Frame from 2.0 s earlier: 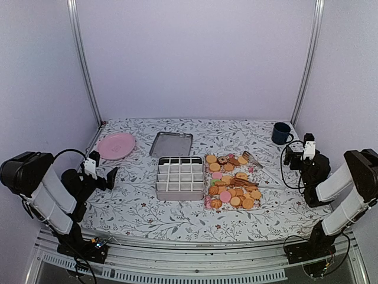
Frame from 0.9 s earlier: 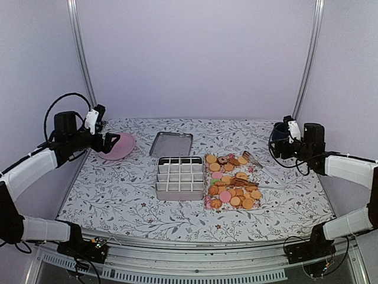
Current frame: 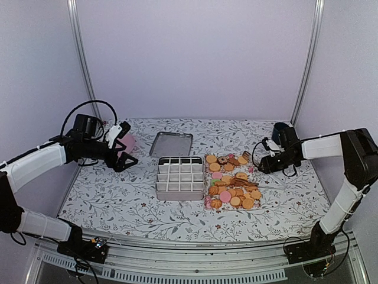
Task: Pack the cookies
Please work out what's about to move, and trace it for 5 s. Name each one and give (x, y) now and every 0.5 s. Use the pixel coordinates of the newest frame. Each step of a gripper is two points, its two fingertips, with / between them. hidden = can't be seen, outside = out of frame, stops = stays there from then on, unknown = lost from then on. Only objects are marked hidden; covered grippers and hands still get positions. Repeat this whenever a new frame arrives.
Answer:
metal tongs with white handles: (259, 174) (254, 174) (251, 169) (230, 166) (201, 167) (198, 165) (195, 159) (192, 143) (189, 132) (188, 127) (186, 124)
robot's left gripper: (126, 148)/(137, 162) (127, 147)/(138, 161) (130, 148)/(140, 163) (155, 147)/(159, 167) (167, 163)/(167, 176) (166, 170)/(166, 176) (166, 173)/(166, 173) (165, 150)/(165, 150) (163, 137)/(163, 137) (161, 132)/(161, 132) (159, 130)/(158, 130)
robot's right gripper: (258, 168)/(267, 167) (258, 168)/(259, 167) (259, 162)/(259, 161) (233, 150)/(233, 150) (203, 154)/(203, 154) (196, 152)/(196, 152) (191, 154)/(195, 150) (201, 111)/(221, 100) (223, 121)/(236, 117) (209, 122)/(217, 122) (198, 121)/(206, 121)

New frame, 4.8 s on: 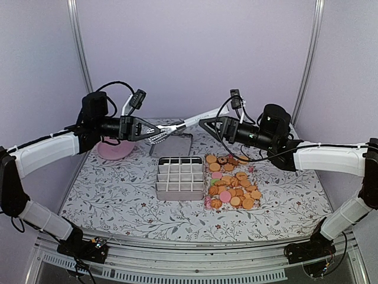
metal tongs with white handles: (187, 125) (184, 121) (184, 121) (183, 121) (182, 120) (180, 120) (179, 121) (179, 123) (178, 125) stops
robot's left gripper: (159, 130)/(159, 130) (157, 129)/(157, 129) (156, 129)/(156, 129) (154, 128)/(154, 128) (154, 128)/(154, 128) (152, 130)/(152, 130) (151, 132)/(151, 132) (151, 133)/(151, 133) (149, 133)/(149, 133) stops
robot's right gripper: (200, 123)/(207, 123) (196, 119)/(203, 118) (201, 113)/(209, 114) (189, 116)/(197, 117) (190, 113)/(195, 115) (187, 111)/(190, 114) (187, 115)/(188, 117) (188, 117)/(190, 118) (185, 120)/(190, 119) (184, 118)/(189, 117) (183, 119)/(187, 119)

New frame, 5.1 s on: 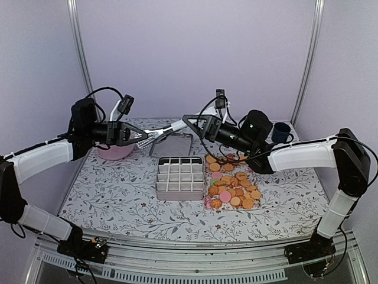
metal tongs with white handles: (176, 127) (174, 131) (202, 123) (225, 131) (237, 142) (239, 148) (239, 151) (239, 153) (238, 147) (193, 132) (172, 142)
round golden cookie: (229, 167) (229, 167) (229, 167) (229, 167) (229, 167) (229, 167) (229, 167) (229, 167) (227, 161) (186, 148) (168, 159)
robot's left gripper: (147, 134)/(147, 134) (148, 133)/(147, 134) (134, 133)/(139, 139) (119, 139)/(129, 152) (113, 143)/(124, 156) (113, 145)/(124, 158) (112, 145)/(124, 158) (112, 146)/(124, 159) (111, 146)/(123, 158) (108, 145)/(120, 156) (106, 146)/(119, 157)
robot's right gripper: (183, 119)/(186, 120) (182, 121)/(185, 123) (208, 112)/(213, 114) (229, 117)/(238, 116) (236, 134)/(245, 131) (233, 140)/(241, 137) (230, 144)/(239, 141) (230, 147)/(237, 144) (227, 142)/(235, 139) (187, 126)/(195, 122) (163, 141)/(170, 136)

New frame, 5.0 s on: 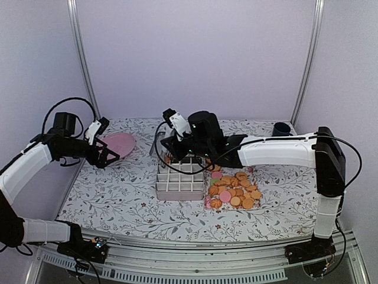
robot's right gripper: (163, 141)/(170, 136) (161, 141)/(168, 136) (161, 142)/(168, 136) (160, 139)/(168, 133) (163, 134)/(170, 129) (164, 132)/(171, 128) (162, 138)/(169, 133) (162, 138)/(168, 134) (164, 133)/(169, 130) (168, 131)/(173, 126) (165, 134)/(170, 129)

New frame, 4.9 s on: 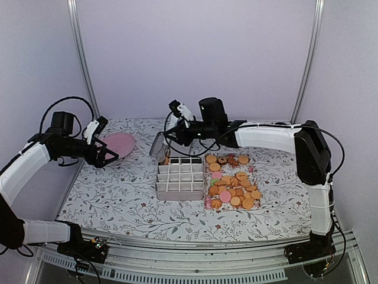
metal tongs with white handles: (169, 137) (169, 137) (168, 138) (168, 137) (168, 135) (167, 138) (165, 142) (164, 143) (164, 143) (163, 141) (166, 140)
round golden cookie: (165, 160) (163, 163) (160, 165) (159, 166) (158, 167) (157, 168) (155, 171) stops
square tin with white dividers: (180, 178) (180, 180) (179, 182) (178, 182) (178, 183) (178, 183) (177, 185) stops
robot's left gripper: (106, 146)/(118, 157) (106, 146)/(118, 157) (106, 146)/(118, 157) (127, 156)/(137, 163) (138, 152)/(147, 159) (127, 161)/(135, 168) (124, 163)/(132, 169) (125, 166)/(133, 172) (127, 168)/(136, 173) (129, 174)/(138, 178) (131, 173)/(140, 178)
robot's right gripper: (165, 134)/(170, 129) (165, 134)/(168, 130) (165, 137)/(168, 133) (168, 134)/(171, 130) (175, 128)/(179, 123) (164, 134)/(166, 129) (164, 137)/(166, 133) (164, 138)/(165, 134) (163, 139)/(164, 136) (157, 142)/(159, 138) (161, 141)/(162, 138)

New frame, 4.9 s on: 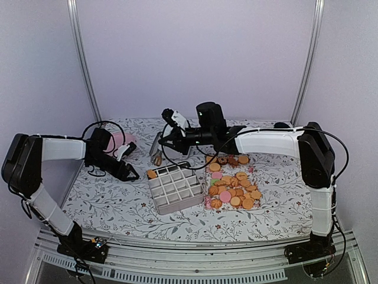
metal tongs with white handles: (164, 141) (172, 138) (180, 136) (184, 136) (186, 137) (188, 139) (189, 140) (216, 142) (243, 157) (238, 162) (234, 167)
round golden cookie: (151, 174) (158, 168) (166, 162) (168, 161) stops
square tin with white dividers: (176, 188) (179, 184) (183, 181) stops
robot's left gripper: (130, 173)/(138, 177) (138, 175)/(146, 179) (153, 166)/(161, 169) (133, 165)/(141, 167) (126, 165)/(134, 166) (125, 164)/(133, 166) (125, 164)/(133, 166) (119, 163)/(129, 166) (118, 165)/(127, 169) (117, 164)/(126, 168) (115, 162)/(124, 167)
robot's right gripper: (160, 141)/(162, 137) (166, 138)/(168, 134) (179, 135)/(182, 131) (165, 136)/(171, 130) (160, 139)/(167, 133) (160, 140)/(167, 135) (167, 140)/(173, 135) (213, 137)/(220, 134) (237, 152)/(245, 149) (227, 161)/(233, 154) (221, 163)/(226, 156)

